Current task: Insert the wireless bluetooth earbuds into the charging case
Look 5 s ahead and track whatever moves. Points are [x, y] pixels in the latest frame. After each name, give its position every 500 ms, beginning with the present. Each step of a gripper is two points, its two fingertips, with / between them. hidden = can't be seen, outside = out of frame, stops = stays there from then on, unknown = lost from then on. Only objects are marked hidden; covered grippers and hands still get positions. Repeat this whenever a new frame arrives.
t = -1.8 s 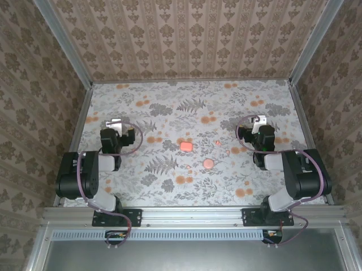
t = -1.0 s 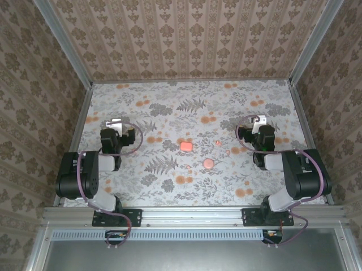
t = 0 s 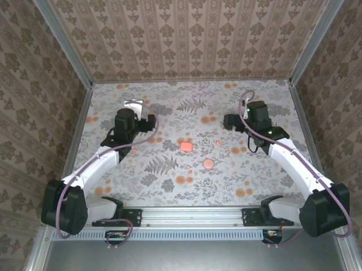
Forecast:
round pink charging case: [208, 164] [208, 164] [208, 164] hidden hidden hidden hidden [190, 145] [191, 145] [192, 146] [193, 150]
robot's left gripper: [132, 111]/[151, 114] [143, 145]/[160, 147] [141, 151]/[157, 152] [141, 153]/[157, 155] [152, 149]/[164, 153] [173, 147]/[181, 158] [182, 148]/[189, 159] [187, 147]/[193, 155] [189, 145]/[193, 151] [190, 147]/[192, 150] [190, 148]/[191, 151]
robot's right gripper: [228, 118]/[249, 119] [210, 156]/[226, 153] [202, 166]/[216, 160] [204, 168]/[213, 164] [203, 157]/[211, 156] [197, 148]/[204, 149] [191, 144]/[197, 145] [186, 146]/[191, 147] [187, 147]/[192, 148] [187, 147]/[195, 147] [203, 146]/[211, 139]

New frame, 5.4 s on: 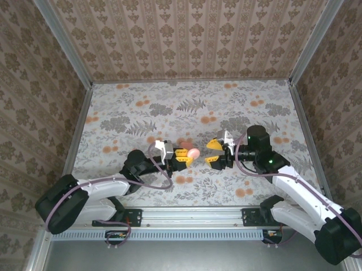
round pink charging case: [193, 154] [192, 158] [193, 159] [194, 160] [194, 161] [192, 163] [190, 165] [189, 166] [189, 164] [189, 163] [179, 153]
robot's left gripper: [191, 155]/[192, 158] [191, 160]/[191, 163] [191, 160]/[191, 163] [190, 161]/[191, 165] [187, 156]/[190, 167] [187, 162]/[189, 172] [189, 164]/[190, 173] [189, 167]/[190, 171] [189, 166]/[190, 170] [190, 166]/[190, 170] [178, 156]/[180, 159]
robot's right gripper: [205, 159]/[207, 147] [199, 161]/[197, 149] [196, 164]/[193, 155] [195, 162]/[193, 158] [197, 163]/[197, 159] [195, 168]/[194, 165] [191, 168]/[191, 165] [191, 168]/[190, 165] [191, 166]/[190, 159] [194, 159]/[194, 151] [195, 151]/[197, 144]

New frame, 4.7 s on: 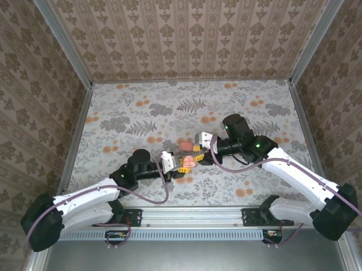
round pink charging case: [189, 162] [173, 147] [159, 143] [148, 143] stops
robot's left gripper: [188, 164]/[189, 168] [173, 151]/[175, 153] [158, 146]/[161, 148] [147, 147]/[150, 148] stops
robot's right gripper: [194, 158]/[194, 150] [195, 146]/[199, 140] [192, 157]/[199, 154] [180, 162]/[187, 160] [178, 165]/[183, 163] [178, 171]/[184, 169] [182, 176]/[187, 174] [184, 174]/[191, 172] [187, 175]/[195, 175] [185, 176]/[193, 177] [184, 173]/[191, 173]

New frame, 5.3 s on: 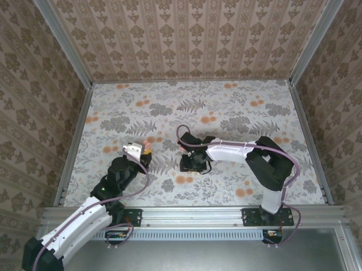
round pink charging case: [146, 145] [146, 145] [146, 145] [146, 145] [146, 146] [158, 149] [173, 152] [185, 151] [193, 148] stops
robot's left gripper: [146, 149]/[149, 150] [146, 149]/[149, 150] [146, 149]/[149, 150] [146, 149]/[149, 150] [146, 149]/[149, 150] [155, 152]/[158, 154] [172, 158]/[174, 160] [190, 154]/[192, 156] [194, 152]/[195, 154] stops
robot's right gripper: [184, 170]/[192, 170] [185, 167]/[193, 167] [186, 168]/[193, 168] [187, 169]/[192, 169] [188, 169]/[192, 169] [193, 161]/[196, 161] [203, 154]/[206, 154] [206, 148]/[209, 148] [199, 145]/[202, 144] [197, 145]/[199, 144] [196, 144]/[199, 144]

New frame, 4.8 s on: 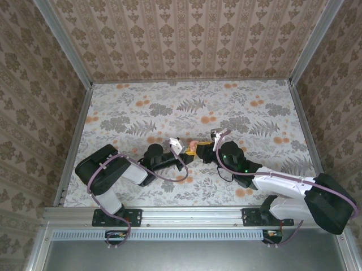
robot's right gripper: [196, 145]/[199, 144] [196, 144]/[199, 143] [195, 143]/[198, 143] [194, 144]/[197, 143] [193, 144]/[198, 142] [193, 144]/[201, 142] [195, 139]/[203, 138] [200, 150]/[206, 151] [198, 151]/[203, 151] [196, 150]/[200, 151] [195, 149]/[200, 150]

